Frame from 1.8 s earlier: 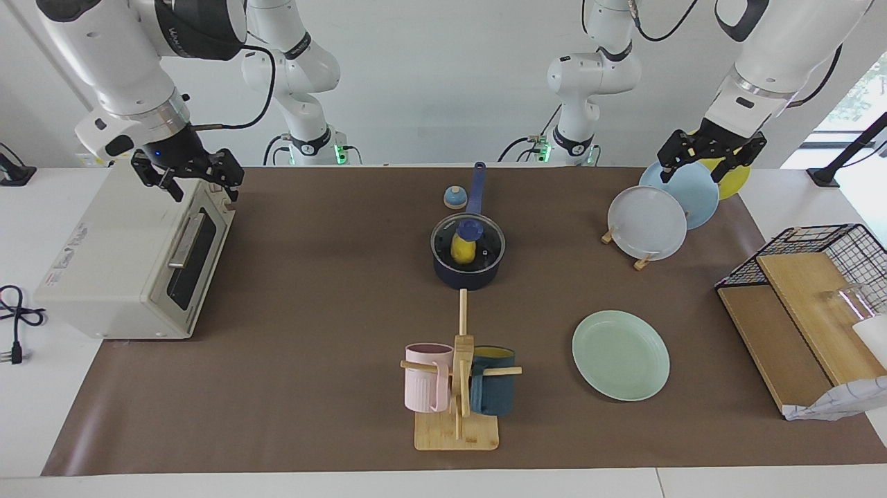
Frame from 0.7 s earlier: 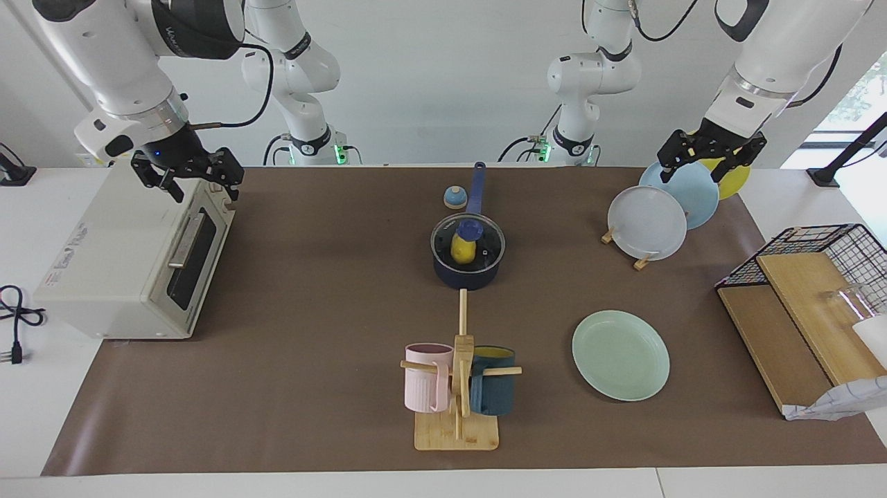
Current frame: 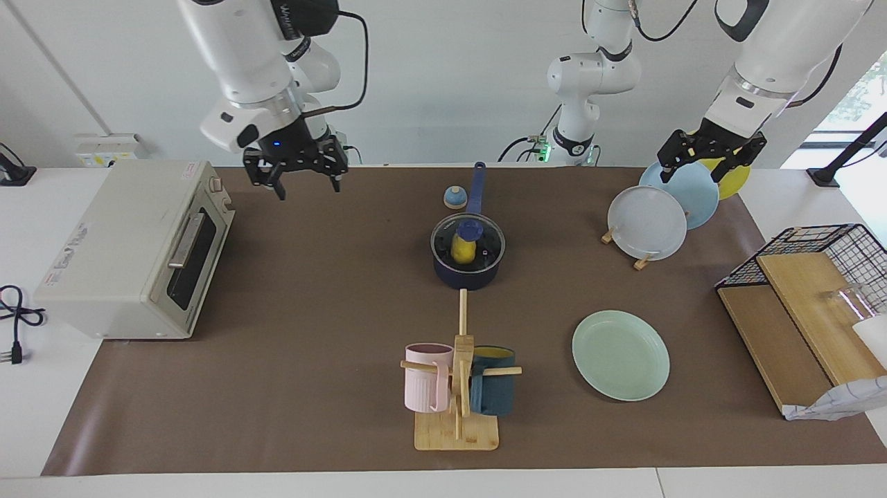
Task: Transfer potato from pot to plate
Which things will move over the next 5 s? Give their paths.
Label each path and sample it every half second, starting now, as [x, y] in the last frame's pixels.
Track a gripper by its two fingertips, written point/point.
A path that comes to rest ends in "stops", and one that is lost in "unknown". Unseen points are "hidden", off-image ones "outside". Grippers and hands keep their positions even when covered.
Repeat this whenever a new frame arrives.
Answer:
glass lid with blue knob: [468, 242] [468, 242] [468, 242] [468, 242] [468, 242] [468, 242] [474, 241] [477, 240] [439, 259] [345, 296] [297, 316]
robot's left gripper: [667, 179]/[715, 178] [667, 179]/[715, 178] [667, 179]/[715, 178] [667, 179]/[715, 178] [667, 179]/[715, 178] [667, 179]/[715, 178] [667, 179]/[715, 178] [667, 179]/[715, 178] [667, 179]/[715, 178] [667, 179]/[714, 178] [638, 175]/[686, 177]
robot's right gripper: [287, 196]/[337, 189] [427, 198]/[472, 194] [454, 218]/[493, 213] [454, 236]/[490, 230] [454, 241]/[491, 235] [455, 244]/[484, 239] [459, 245]/[483, 241] [461, 245]/[484, 241] [429, 258]/[453, 253] [322, 304]/[349, 296] [277, 322]/[301, 314]

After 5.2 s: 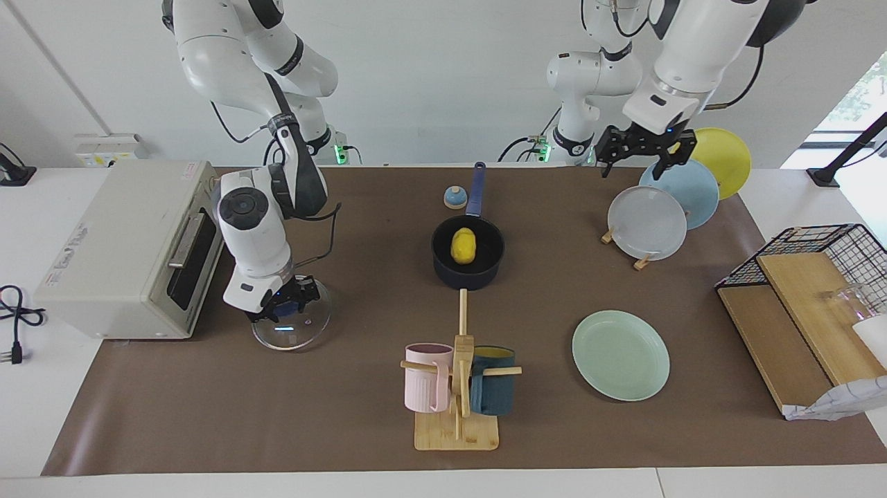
yellow potato: [463, 246] [463, 246] [463, 246] [463, 246] [463, 246] [465, 248] [467, 245] [507, 244] [573, 281] [615, 329] [614, 347]
robot's left gripper: [605, 175]/[652, 177] [494, 197]/[535, 199] [460, 232]/[498, 234] [456, 241]/[492, 242] [453, 245]/[488, 245] [451, 246]/[484, 246] [456, 249]/[478, 248] [480, 231]/[505, 229] [581, 273]/[607, 273] [612, 337]/[637, 338] [606, 348]/[631, 350]
robot's right gripper: [276, 321]/[300, 312] [265, 325]/[291, 313] [257, 324]/[297, 307] [257, 292]/[301, 277] [236, 234]/[285, 225] [233, 206]/[282, 203] [215, 197]/[263, 197] [213, 195]/[261, 195] [207, 195]/[255, 196] [195, 200]/[244, 202] [195, 200]/[244, 202]

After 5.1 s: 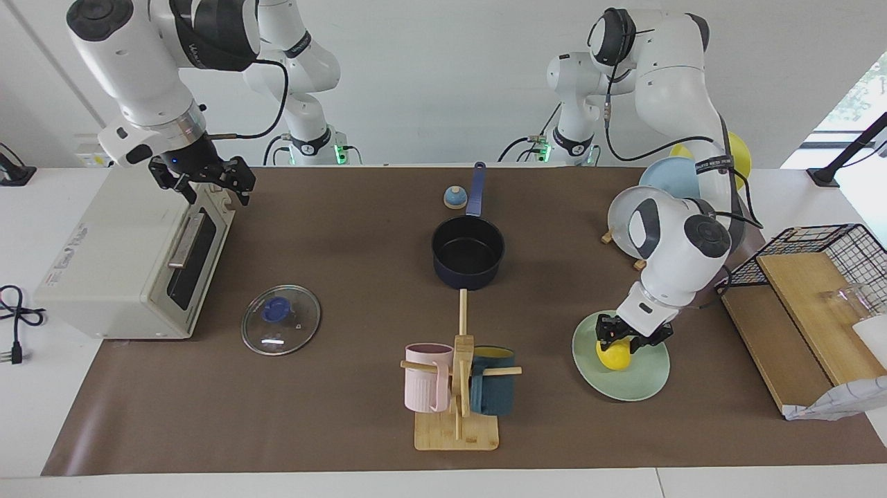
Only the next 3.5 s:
robot's left gripper: [605, 348]/[630, 350] [604, 345]/[638, 349] [644, 301]/[688, 302] [673, 200]/[721, 200] [661, 188]/[706, 187] [666, 176]/[712, 176] stops

